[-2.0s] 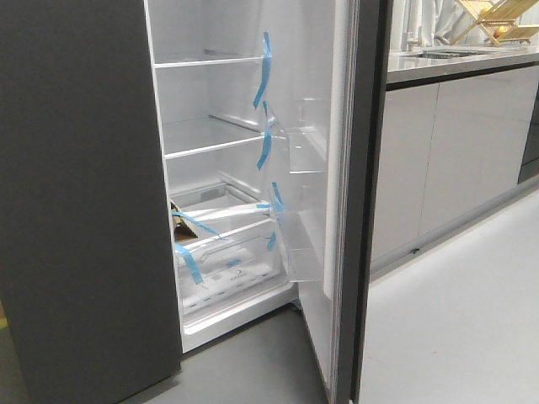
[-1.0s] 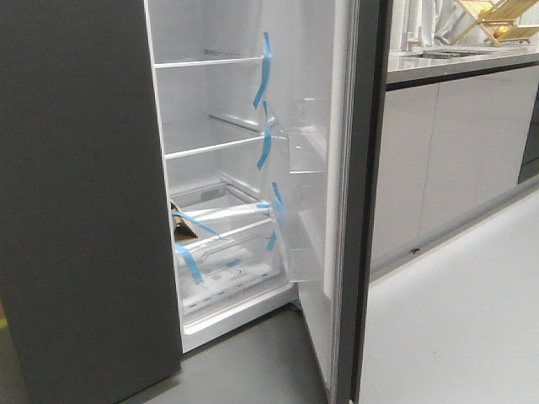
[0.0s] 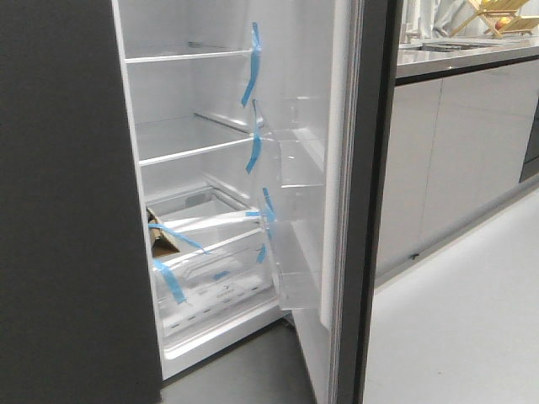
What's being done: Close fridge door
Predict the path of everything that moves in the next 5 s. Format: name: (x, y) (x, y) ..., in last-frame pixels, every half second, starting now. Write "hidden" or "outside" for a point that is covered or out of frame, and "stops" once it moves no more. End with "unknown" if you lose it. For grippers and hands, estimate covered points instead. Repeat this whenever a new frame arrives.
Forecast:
dark gray fridge door: (333, 189) (338, 192) (348, 196) (376, 200) (394, 206) (392, 210) stops

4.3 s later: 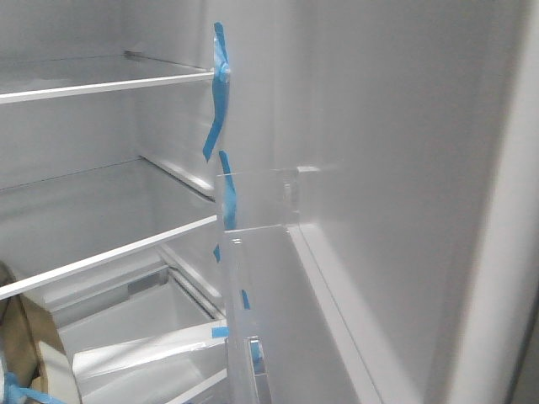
dark gray fridge door: (391, 210) (391, 210) (391, 210) (391, 210) (391, 210) (389, 210) (356, 206) (240, 201) (171, 199) stops

